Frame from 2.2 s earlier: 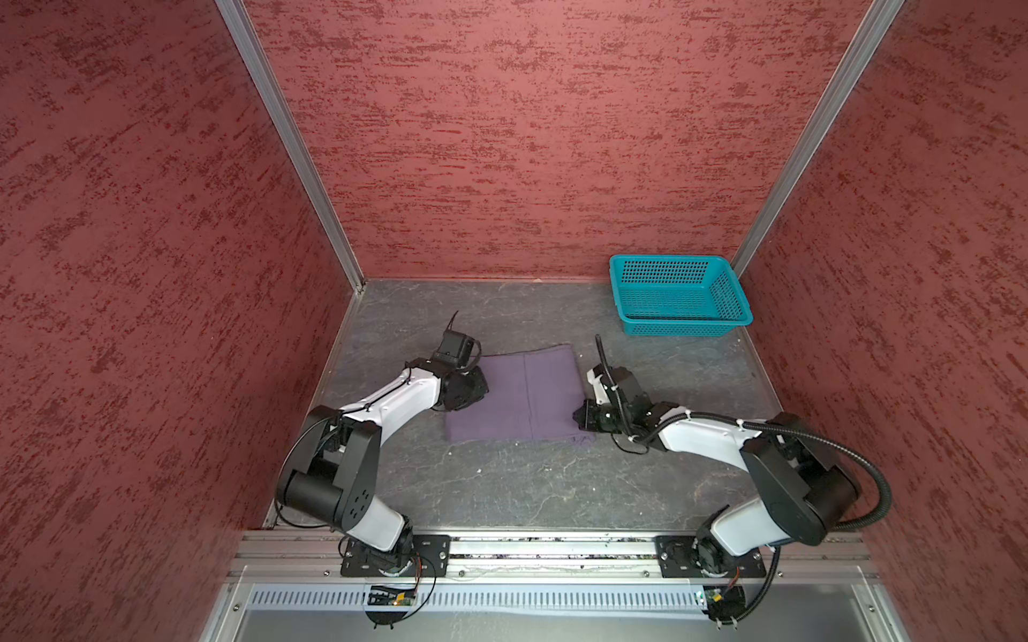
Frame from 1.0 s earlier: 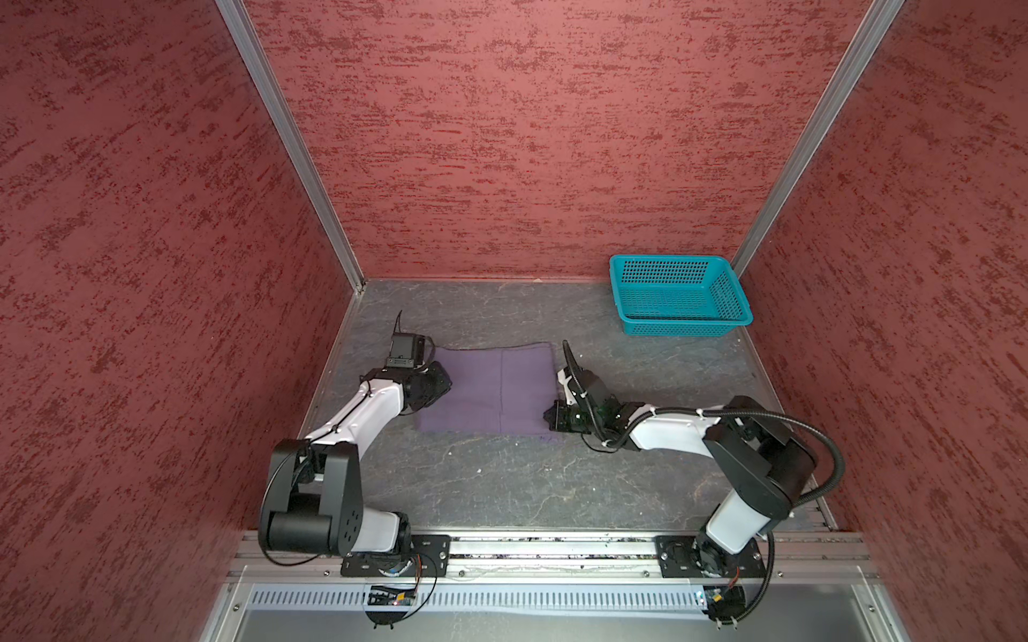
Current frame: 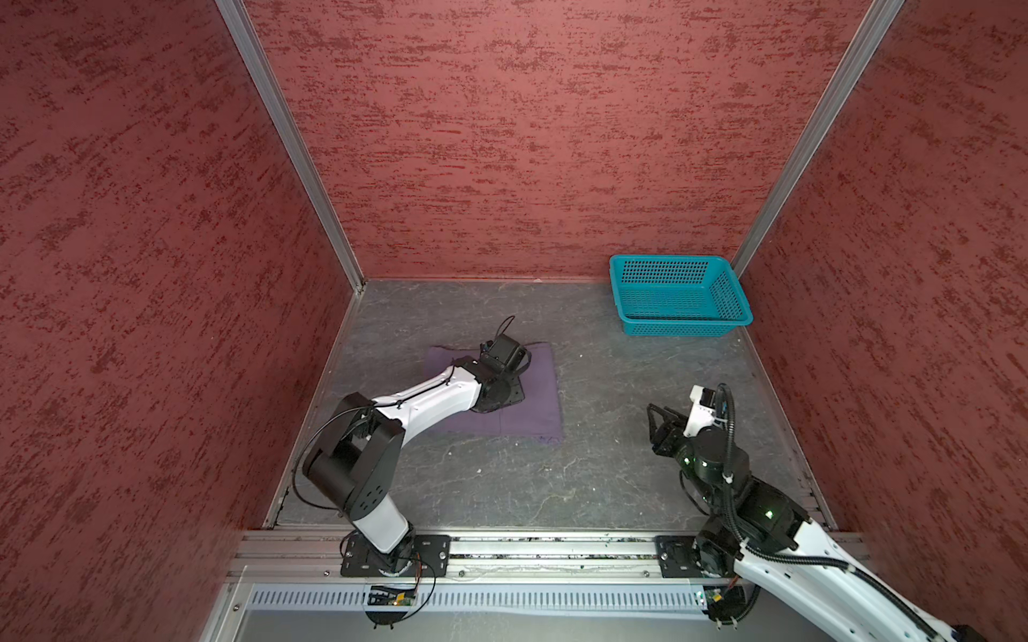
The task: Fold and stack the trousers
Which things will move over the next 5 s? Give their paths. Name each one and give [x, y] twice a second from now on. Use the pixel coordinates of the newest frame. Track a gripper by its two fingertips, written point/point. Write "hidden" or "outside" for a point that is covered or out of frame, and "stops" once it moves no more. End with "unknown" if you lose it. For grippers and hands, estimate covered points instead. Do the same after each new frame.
folded purple trousers: [491, 392] [495, 388] [467, 376] [465, 376] [456, 369] [448, 363] [448, 363] [442, 357] [439, 355] [435, 351] [430, 345]
robot's left gripper: [501, 398]/[515, 394] [517, 409]/[531, 403] [486, 393]/[499, 385] [502, 395]/[518, 389] [501, 396]/[513, 389] [474, 380]/[489, 371] [451, 407]/[462, 397] [431, 394]/[440, 384] [443, 375]/[457, 367] [475, 393]/[497, 385] [474, 376]/[492, 367]
robot's right gripper: [648, 407]/[662, 410] [635, 411]/[648, 413] [634, 407]/[645, 409] [629, 403]/[639, 405] [630, 402]/[640, 404] [612, 397]/[648, 403] [607, 389]/[646, 396] [604, 387]/[644, 392] [600, 383]/[639, 389] [609, 387]/[648, 394] [614, 388]/[654, 395]

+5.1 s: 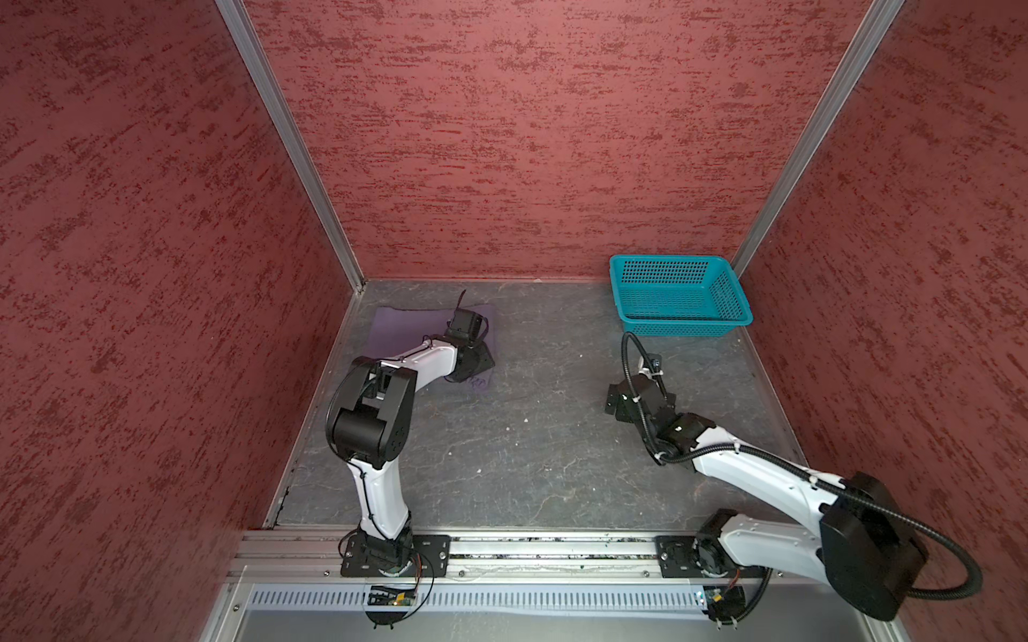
folded purple trousers: [429, 343] [425, 339] [424, 339] [424, 339] [423, 332] [419, 320] [416, 310] stops
robot's left gripper: [470, 370]/[488, 362] [465, 361]/[483, 353] [420, 374]/[439, 360] [421, 374]/[430, 365] [419, 363]/[422, 359] [417, 349]/[420, 345] [416, 339]/[421, 332] [409, 354]/[423, 338] [389, 324]/[419, 298] [363, 350]/[398, 325] [377, 383]/[417, 373]
robot's right gripper: [613, 388]/[653, 395] [610, 384]/[649, 390] [613, 385]/[653, 392] [616, 389]/[655, 397] [614, 390]/[654, 397] [610, 386]/[650, 391] [610, 382]/[649, 388] [609, 381]/[648, 387] [625, 353]/[668, 356] [667, 332]/[718, 335] [655, 352]/[702, 352]

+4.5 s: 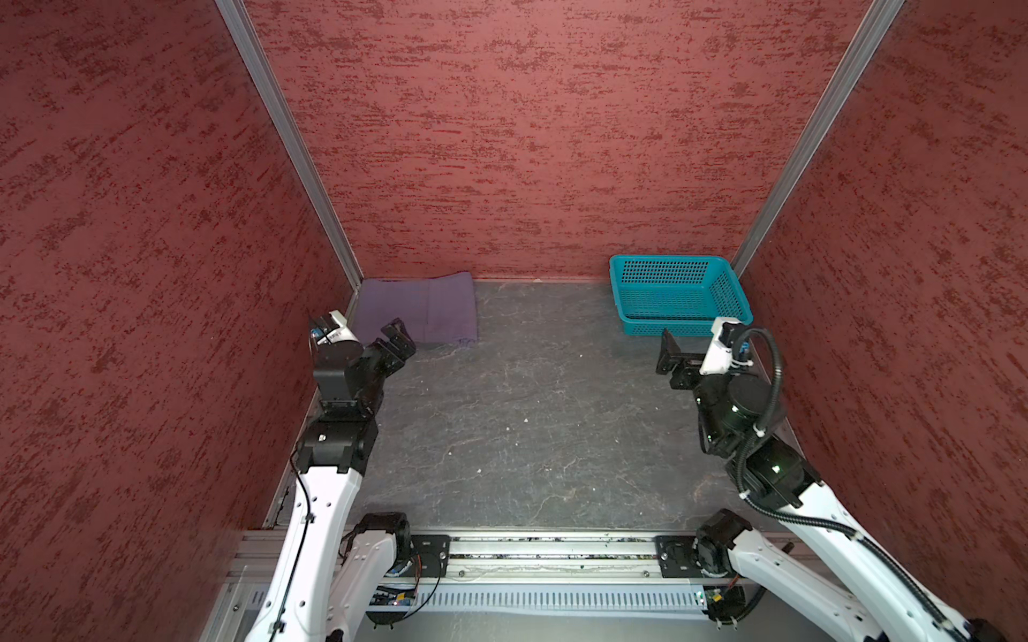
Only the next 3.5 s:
robot's left gripper: [364, 346]/[400, 321] [375, 384]/[414, 372] [388, 384]/[428, 377] [380, 387]/[418, 375] [384, 366]/[421, 357] [404, 353]/[440, 351] stops
robot's right gripper: [665, 331]/[715, 334] [657, 351]/[705, 351] [666, 370]/[707, 377] [685, 382]/[726, 397] [695, 373]/[735, 391] [684, 354]/[723, 367] [673, 357]/[711, 362] [667, 358]/[704, 360]

